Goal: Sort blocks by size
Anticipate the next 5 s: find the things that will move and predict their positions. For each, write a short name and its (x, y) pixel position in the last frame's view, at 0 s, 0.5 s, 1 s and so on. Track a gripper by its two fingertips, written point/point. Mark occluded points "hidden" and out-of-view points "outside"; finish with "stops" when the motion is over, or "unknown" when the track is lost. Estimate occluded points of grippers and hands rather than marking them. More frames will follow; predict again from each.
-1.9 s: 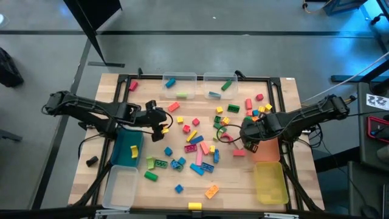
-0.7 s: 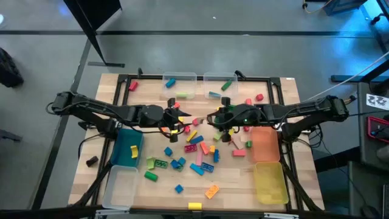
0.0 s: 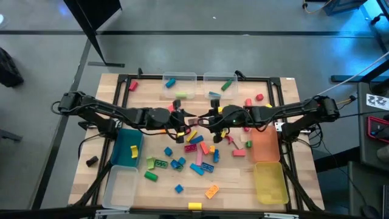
gray-brown wooden block: (193, 122) (193, 122) (195, 122) hidden hidden hidden (129, 140) stops
robot's left gripper: (196, 116)/(197, 123) (194, 116)/(195, 122) (195, 118)/(195, 119) (177, 119)/(177, 120) (134, 133)/(134, 135) (132, 134)/(134, 137) (159, 114)/(162, 119) (168, 103)/(172, 106) stops
robot's right gripper: (199, 124)/(199, 117) (199, 126)/(198, 120) (198, 126)/(198, 119) (199, 128)/(199, 117) (202, 125)/(203, 114) (207, 116)/(208, 106) (212, 118)/(211, 108) stops

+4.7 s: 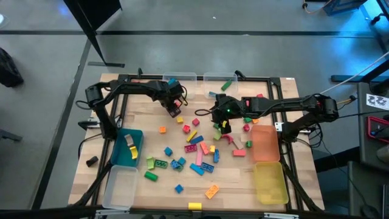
long red brick: (174, 107) (174, 107) (175, 107) (173, 104) (156, 132) (143, 153) hidden hidden hidden (125, 178) (125, 178)
robot's left gripper: (170, 103)/(173, 108) (170, 103)/(175, 109) (171, 106)/(175, 111) (168, 105)/(170, 109) (149, 133)/(151, 137) (126, 162)/(128, 168) (116, 176)/(119, 182) (115, 175)/(119, 181) (134, 165)/(136, 171) (151, 165)/(151, 172) (156, 174)/(154, 181)

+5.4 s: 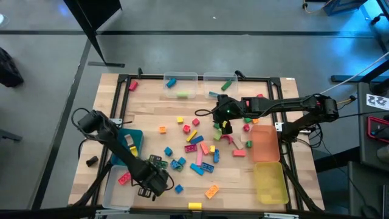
robot's left gripper: (156, 174)/(154, 180) (158, 172)/(157, 177) (173, 163)/(172, 168) (184, 119)/(183, 123) (181, 84)/(181, 89) (182, 77)/(183, 81) (181, 77)/(185, 83) stops
robot's right gripper: (214, 121)/(212, 111) (216, 119)/(215, 109) (223, 116)/(222, 106) (224, 112)/(225, 103) (221, 113)/(222, 104) (218, 116)/(218, 107) (218, 113)/(218, 104) (219, 114)/(218, 105) (219, 114)/(218, 108) (223, 111)/(223, 106) (234, 122)/(234, 117)

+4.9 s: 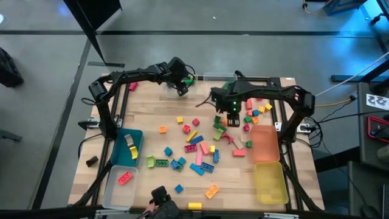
robot's left gripper: (182, 78)/(186, 84) (182, 75)/(185, 81) (183, 79)/(187, 85) (190, 88)/(193, 95) (193, 87)/(195, 94) stops
robot's right gripper: (232, 119)/(233, 114) (244, 125)/(244, 120) (258, 134)/(259, 129) (258, 136)/(260, 128) (239, 127)/(243, 119) (227, 122)/(232, 115) (225, 122)/(230, 116) (225, 124)/(230, 118) (225, 123)/(228, 119) (238, 129)/(241, 124) (252, 136)/(255, 131)

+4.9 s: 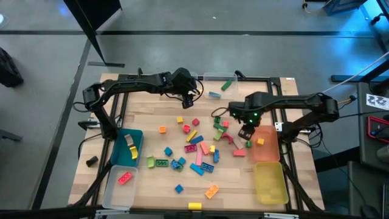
robot's left gripper: (194, 87)/(195, 94) (194, 87)/(195, 94) (189, 93)/(191, 100) (191, 97)/(192, 104) stops
robot's right gripper: (249, 134)/(252, 129) (264, 142)/(267, 137) (267, 144)/(271, 137) (266, 145)/(272, 135) (256, 149)/(262, 140) (261, 156)/(263, 145) (258, 156)/(259, 146) (256, 153)/(256, 150) (255, 154)/(256, 150) (258, 155)/(259, 151) (265, 178)/(265, 174)

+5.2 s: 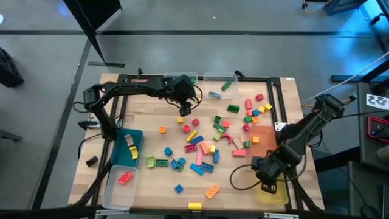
red square brick: (187, 129) (187, 129) (187, 129) (187, 129) (187, 129) (188, 128) (202, 123) (220, 112) (224, 107) (224, 113) (224, 120)
robot's left gripper: (191, 97)/(192, 105) (191, 107)/(192, 114) (190, 120)/(188, 128) (190, 124)/(188, 131) (189, 125)/(187, 132) (190, 126)/(189, 130) (207, 120)/(206, 125) (222, 111)/(222, 116) (225, 103)/(226, 108) (227, 115)/(228, 121) (227, 119)/(227, 125)
robot's right gripper: (266, 182)/(267, 176) (260, 179)/(262, 171) (252, 172)/(253, 164) (251, 172)/(252, 164) (251, 172)/(252, 164) (248, 169)/(249, 161) (238, 154)/(242, 147) (248, 128)/(253, 123) (246, 118)/(250, 115) (230, 117)/(233, 115) (223, 124)/(226, 121)

